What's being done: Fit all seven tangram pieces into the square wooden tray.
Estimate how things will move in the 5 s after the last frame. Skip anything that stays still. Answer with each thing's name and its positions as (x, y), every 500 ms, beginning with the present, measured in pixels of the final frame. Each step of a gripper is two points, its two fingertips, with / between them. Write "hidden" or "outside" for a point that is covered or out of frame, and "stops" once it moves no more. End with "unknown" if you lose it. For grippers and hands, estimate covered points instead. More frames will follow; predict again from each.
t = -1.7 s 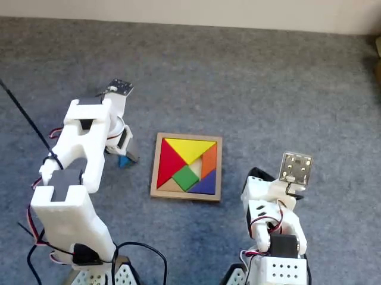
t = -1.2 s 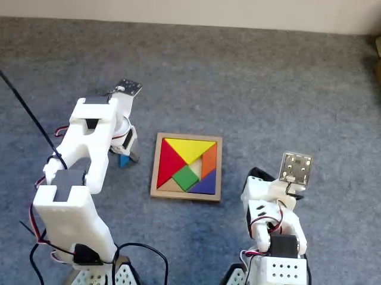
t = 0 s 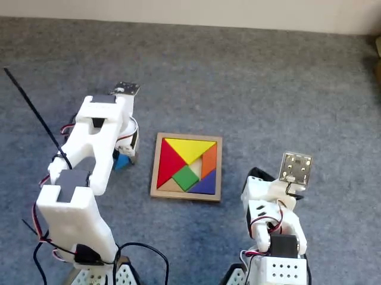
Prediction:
small light blue triangle: (123, 161) (157, 169) (178, 178) (181, 183) hidden (183, 170) hidden hidden (191, 167) (193, 167) (195, 166)
left gripper: (133, 162)/(117, 157) (167, 174)/(153, 165) (190, 185)/(175, 174) (192, 196)/(177, 182) (193, 193)/(179, 179) (196, 183)/(181, 169) (197, 180)/(184, 165) (197, 179)/(184, 163) (192, 173)/(180, 160) (186, 167)/(174, 156) (187, 168)/(175, 157)

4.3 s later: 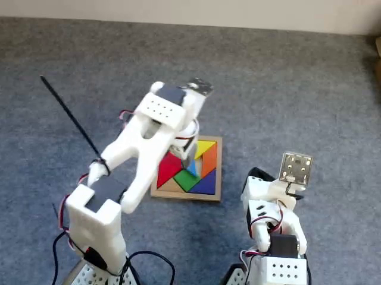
left gripper: (186, 167)/(174, 155) (187, 168)/(175, 157) (187, 169)/(176, 158) (188, 170)/(177, 160) (184, 172)/(174, 164) (171, 166)/(162, 160) (160, 158)/(152, 155) (154, 151)/(146, 149) (146, 149)/(137, 148) (134, 156)/(126, 155) (123, 162)/(114, 161)

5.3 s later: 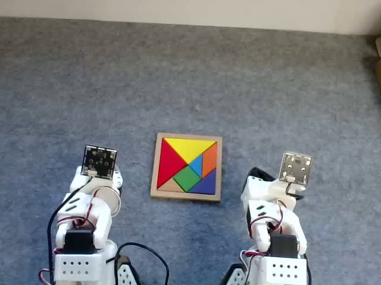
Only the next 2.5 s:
left gripper: (116, 166)/(108, 164) (118, 182)/(110, 181) (118, 200)/(110, 199) (118, 204)/(110, 202) stops

